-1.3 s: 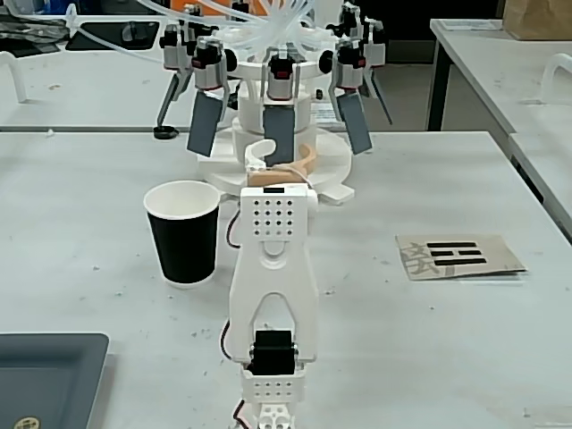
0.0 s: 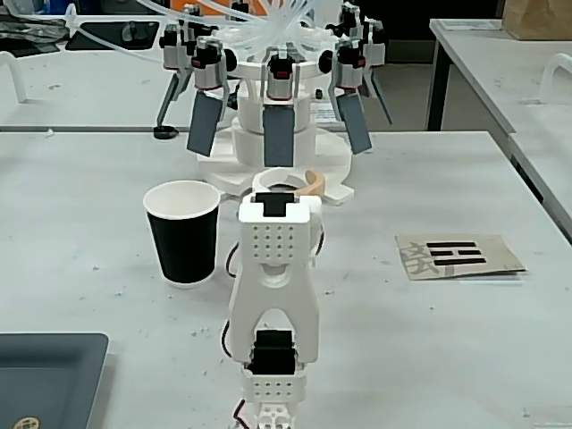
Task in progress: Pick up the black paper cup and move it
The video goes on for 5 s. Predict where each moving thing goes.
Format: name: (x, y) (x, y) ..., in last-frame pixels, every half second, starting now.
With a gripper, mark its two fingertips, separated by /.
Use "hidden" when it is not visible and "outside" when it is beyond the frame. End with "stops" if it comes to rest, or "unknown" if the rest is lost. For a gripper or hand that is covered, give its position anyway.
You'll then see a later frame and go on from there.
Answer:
white and tan gripper: (288, 172)/(309, 174) (285, 184)/(310, 186) (273, 192)/(310, 197) (224, 180)/(310, 184) (168, 205)/(275, 187) (145, 226)/(253, 203) (139, 228)/(241, 209) (131, 223)/(232, 205) (124, 220)/(225, 201) (127, 218)/(219, 200) (144, 212)/(216, 200)

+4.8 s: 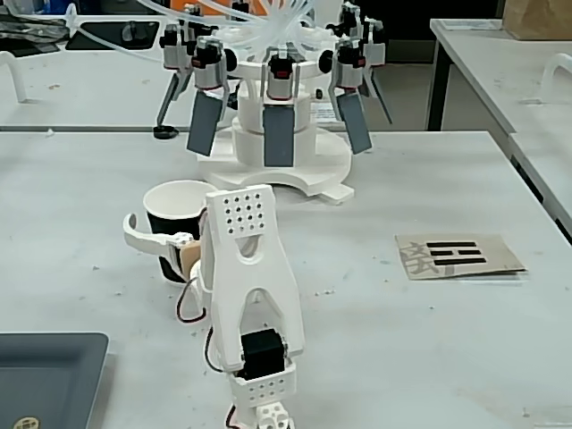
black paper cup: (183, 232) (186, 231) (192, 229) (196, 218) (203, 216) (216, 218) (235, 210) (256, 209) (278, 217) (281, 204) (284, 190)
white and tan gripper: (132, 216)/(216, 199) (162, 206)/(216, 200) (171, 206)/(219, 201) (174, 195)/(223, 191) (181, 192)/(232, 188) (194, 193)/(246, 190) (213, 184)/(264, 183) (236, 183)/(286, 184) (261, 194)/(308, 196) (264, 181)/(310, 183) (267, 168)/(311, 171)

